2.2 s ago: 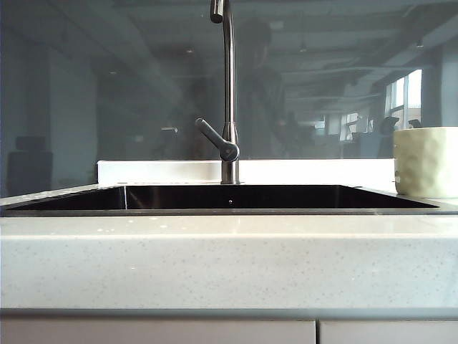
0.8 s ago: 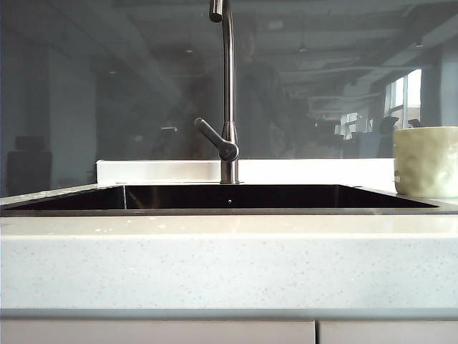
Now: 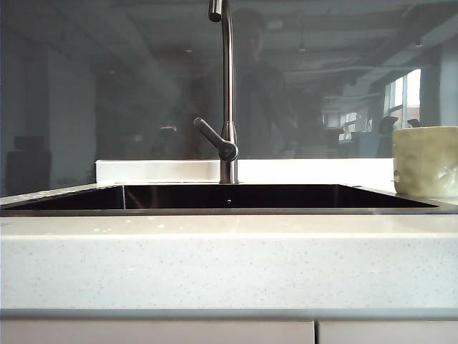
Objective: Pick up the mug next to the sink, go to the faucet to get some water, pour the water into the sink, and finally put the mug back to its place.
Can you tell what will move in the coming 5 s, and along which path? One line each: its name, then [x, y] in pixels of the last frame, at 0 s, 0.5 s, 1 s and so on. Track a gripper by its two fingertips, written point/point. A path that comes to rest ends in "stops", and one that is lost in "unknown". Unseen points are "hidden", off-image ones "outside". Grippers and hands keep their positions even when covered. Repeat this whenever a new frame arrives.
pale yellow mug: [431, 162] [433, 162] [435, 161] [387, 117] [324, 59] [287, 47] [276, 54] [263, 52] [238, 55] [215, 53] [217, 39]
robot's left gripper: outside outside outside outside outside [130, 104]/[132, 102] [167, 137]/[177, 118] [186, 133]/[196, 114] [192, 125]/[204, 108] [206, 121]/[217, 104] [208, 120]/[217, 101]
robot's right gripper: outside outside outside outside [356, 70]/[359, 71] [321, 60]/[324, 62] [308, 61]/[311, 63] [308, 56]/[311, 58] [269, 69]/[272, 70] [250, 56]/[253, 57] [254, 39]/[256, 40]

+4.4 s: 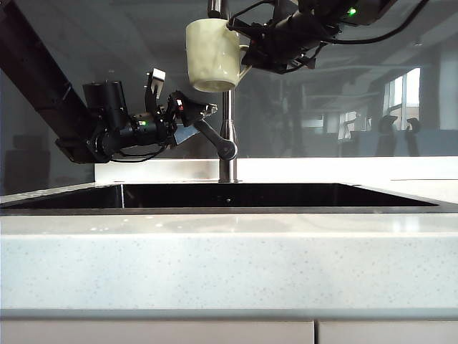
pale yellow mug: [215, 55] [217, 41] [218, 35] [218, 38] [218, 39] [218, 41] [218, 42] [218, 44] [218, 45] [229, 47] [255, 50]
robot's left gripper: [206, 121]/[218, 104] [207, 119]/[217, 101] [210, 118]/[216, 98] [209, 110]/[216, 96] [194, 115]/[210, 105] [192, 123]/[210, 112] [192, 126]/[211, 117] [187, 125]/[209, 116] [183, 125]/[207, 118] [171, 125]/[188, 113] [179, 120]/[188, 106]
robot's right gripper: [250, 60]/[252, 61] [254, 39]/[256, 41] [253, 39]/[256, 41] [253, 42]/[256, 44] [254, 43]/[257, 44] [254, 44]/[257, 45] [254, 44]/[257, 45] [253, 47]/[256, 48] [253, 47]/[256, 48] [254, 49]/[257, 50] [279, 59]/[282, 59]

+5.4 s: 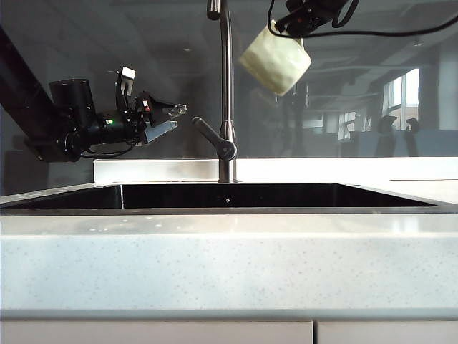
pale yellow mug: [276, 59] [293, 63] [303, 62] [306, 62] [303, 64] [307, 86] [337, 109] [392, 137] [418, 153] [417, 155] [416, 160]
robot's right gripper: [292, 31]/[294, 29] [299, 28]/[301, 26] [290, 28]/[291, 24] [290, 27]/[290, 24] [286, 27]/[286, 24] [311, 53]/[313, 50] [372, 90]/[376, 89] [438, 128]/[442, 128] outside outside outside

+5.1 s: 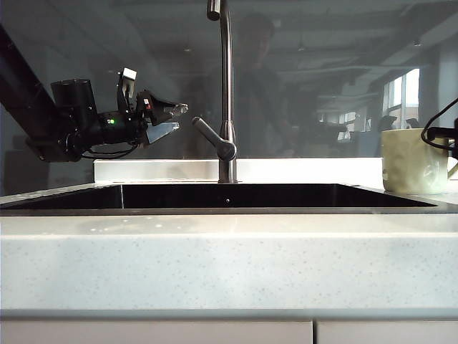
robot's left gripper: [180, 121]/[188, 104] [180, 122]/[188, 105] [180, 122]/[188, 105] [180, 123]/[187, 104] [174, 89]/[173, 88] outside outside outside outside outside outside

